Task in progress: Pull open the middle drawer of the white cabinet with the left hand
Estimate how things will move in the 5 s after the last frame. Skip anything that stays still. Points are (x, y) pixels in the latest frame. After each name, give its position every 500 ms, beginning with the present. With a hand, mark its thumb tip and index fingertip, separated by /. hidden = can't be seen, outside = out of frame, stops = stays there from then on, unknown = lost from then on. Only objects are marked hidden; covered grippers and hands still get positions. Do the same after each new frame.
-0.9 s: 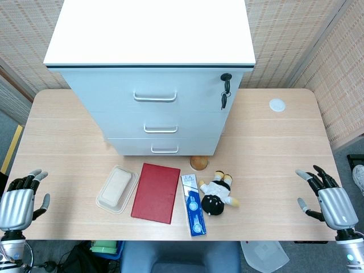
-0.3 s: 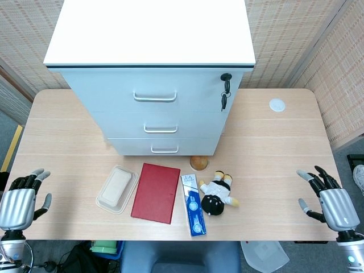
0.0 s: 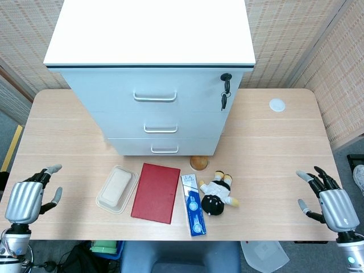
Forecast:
white drawer with handle: (159, 125) (159, 125) (159, 125) (159, 125) (159, 125) (159, 126) (159, 130) (159, 133) (159, 137) (159, 140) (159, 144)
left robot hand: (60, 188)/(61, 166) (99, 169)/(108, 150) (125, 154)/(135, 135) (141, 147)/(151, 127) (146, 143)/(156, 126) (147, 145)/(157, 130) (146, 151)/(156, 138) (145, 156)/(155, 145) (144, 162)/(154, 151) (144, 169)/(155, 158) (144, 177)/(156, 166)

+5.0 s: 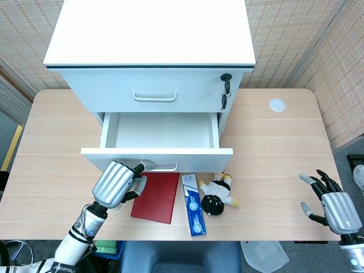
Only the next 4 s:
white drawer with handle: (159, 144) (159, 146) (158, 149) stops
left robot hand: (144, 177)/(156, 166) (143, 181)/(155, 171) (143, 187)/(155, 176) (142, 193)/(154, 183) (136, 192)/(148, 181) (115, 193)/(116, 190) (84, 194)/(89, 194) (51, 194)/(55, 193) (47, 199)/(46, 183)

